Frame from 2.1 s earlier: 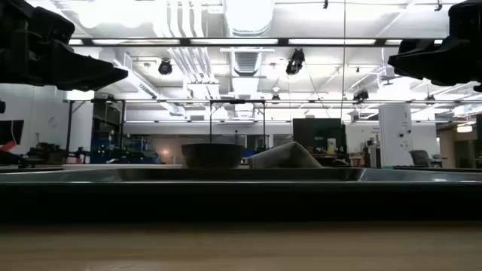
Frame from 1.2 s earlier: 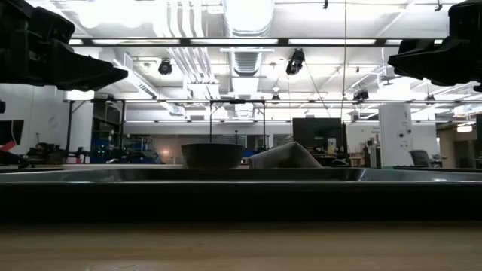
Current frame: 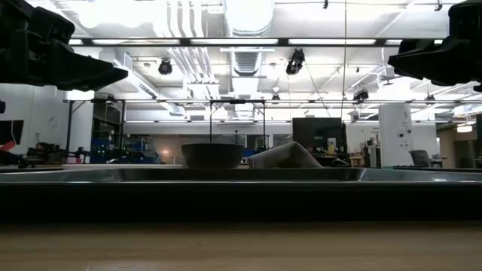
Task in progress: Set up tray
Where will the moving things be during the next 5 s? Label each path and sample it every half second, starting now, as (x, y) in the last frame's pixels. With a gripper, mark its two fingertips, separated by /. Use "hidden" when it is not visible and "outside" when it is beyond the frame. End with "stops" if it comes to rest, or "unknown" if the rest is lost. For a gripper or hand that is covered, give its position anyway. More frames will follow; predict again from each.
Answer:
robot's left gripper: (124, 77)/(113, 72) (124, 77)/(113, 72) (124, 77)/(113, 72) (124, 77)/(113, 72) (124, 77)/(113, 72) (124, 77)/(113, 72) (124, 77)/(113, 72) (125, 74)/(114, 70) (125, 66)/(115, 60) (124, 39)/(112, 30) (130, 30)/(109, 18)

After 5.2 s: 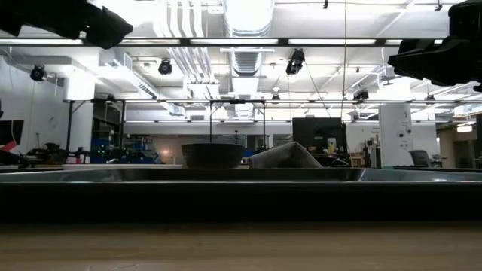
peach mug: hidden hidden hidden hidden hidden hidden hidden hidden (44, 87) (102, 116) (127, 144)
robot's left gripper: (133, 34)/(109, 22) (127, 21)/outside (66, 11)/outside outside outside outside outside outside (44, 65)/(44, 65) (115, 104)/(115, 104) (133, 131)/(133, 131)

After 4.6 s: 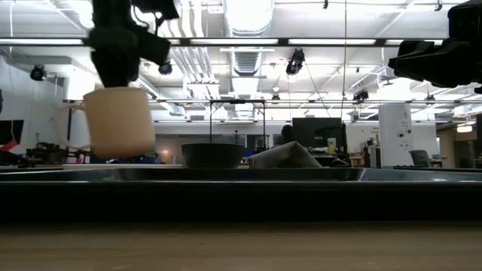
peach mug: (116, 123) (130, 149) (135, 152) (138, 152) (138, 152) (138, 152) (139, 152) (139, 152) (139, 152) (142, 152) (146, 152)
robot's left gripper: (123, 108)/(123, 108) (134, 135)/(134, 135) (139, 137)/(139, 137) (139, 138)/(139, 138) (138, 127)/(138, 126) (135, 107)/(135, 105) (111, 123)/(109, 122) (103, 133)/(102, 134) (104, 149)/(104, 151) (111, 155)/(111, 157) (103, 161)/(104, 163)

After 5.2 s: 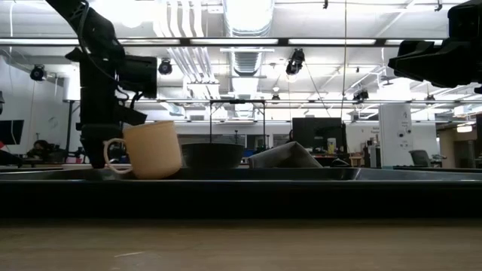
peach mug: (150, 151) (161, 151) (160, 151) (160, 151) (160, 151) (160, 151) (160, 151) (160, 151) (157, 152) (148, 152) hidden
white plate: (120, 169) (120, 168) (114, 164) (107, 148) (132, 129) (171, 100) (215, 67) (255, 60) (253, 89) (212, 129) (190, 135)
robot's left gripper: (99, 165)/(100, 168) (100, 167)/(101, 169) (111, 161)/(111, 161) (127, 133)/(127, 133) (145, 108)/(145, 108) (156, 79)/(156, 79) (191, 36)/(191, 36) (217, 22)/(217, 22) (196, 38)/(196, 38) (167, 86)/(167, 86) (129, 81)/(129, 81)

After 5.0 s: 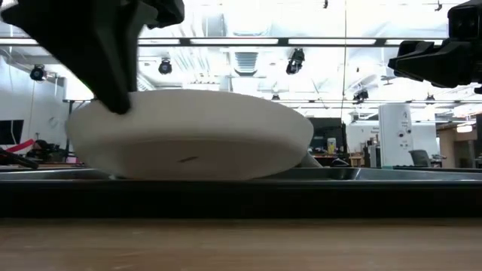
white plate: (190, 135) (151, 135) (104, 157) (92, 163) (89, 165) (91, 166) (116, 166) (132, 165) (122, 167) (124, 175) (124, 175)
robot's left gripper: (129, 81)/(129, 81) (60, 76)/(60, 75) outside outside outside outside (39, 128)/(39, 128) (53, 127)/(53, 127) (48, 131)/(48, 131) (52, 131)/(41, 131) (63, 101)/(46, 97)

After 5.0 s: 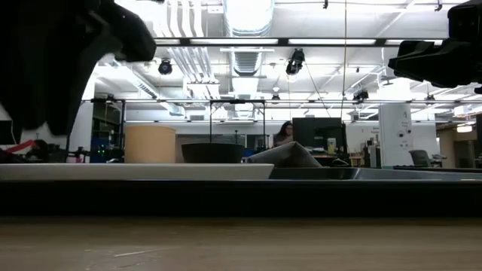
dark bowl: (212, 157) (212, 157) (212, 157) (212, 157) (212, 157) (212, 157) (211, 156) (207, 153) (207, 147) (223, 130) (220, 122)
robot's left gripper: (63, 101)/(46, 97) (131, 32)/(121, 25) (196, 70)/(194, 68) (198, 127)/(197, 127) (198, 134)/(197, 135) (204, 133)/(204, 134) (203, 143)/(202, 145) (199, 148)/(199, 148) (206, 138)/(206, 138) (218, 116)/(218, 116) (210, 101)/(210, 101)

